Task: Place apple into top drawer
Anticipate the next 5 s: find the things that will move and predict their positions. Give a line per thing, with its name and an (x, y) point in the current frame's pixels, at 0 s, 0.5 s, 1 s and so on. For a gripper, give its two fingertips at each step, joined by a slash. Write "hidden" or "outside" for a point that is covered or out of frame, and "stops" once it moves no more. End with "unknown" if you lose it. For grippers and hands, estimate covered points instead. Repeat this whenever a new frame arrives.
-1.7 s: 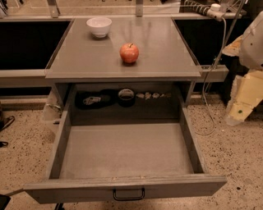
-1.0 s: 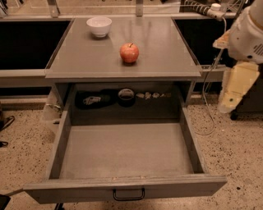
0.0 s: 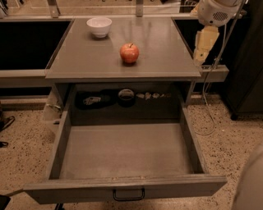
robot gripper with yellow fingers: (198, 63)/(191, 14) (196, 60)/(190, 11) (186, 58)/(179, 10) (169, 58)/(162, 13) (150, 59)/(141, 18) (145, 62)/(136, 21) (139, 65)/(130, 25) (135, 67)/(126, 28) (133, 69)/(124, 32) stops

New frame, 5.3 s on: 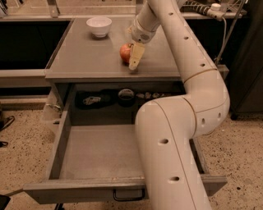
red apple: (129, 53) (129, 53) (130, 52) (130, 51) (131, 50) (140, 42) (148, 34) (151, 43) (150, 52) (150, 55) (152, 68)
robot gripper with yellow fingers: (132, 68)/(127, 32) (132, 67)/(129, 35) (132, 65)/(129, 37) (132, 62)/(130, 39) (133, 59)/(131, 40) (141, 53)/(140, 31) (149, 47)/(149, 22) (151, 58)/(152, 30) (150, 66)/(151, 39) (150, 69)/(150, 42) (151, 82)/(152, 54)

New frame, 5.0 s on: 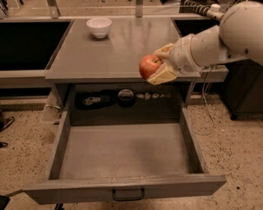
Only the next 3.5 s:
red apple: (152, 68) (151, 88) (151, 105) (146, 114) (141, 126) (138, 132) stops
robot gripper with yellow fingers: (151, 82)/(152, 54) (150, 101)/(153, 76) (150, 116)/(153, 93) (145, 126)/(148, 103) (140, 137)/(142, 115) (137, 144)/(140, 122) stops

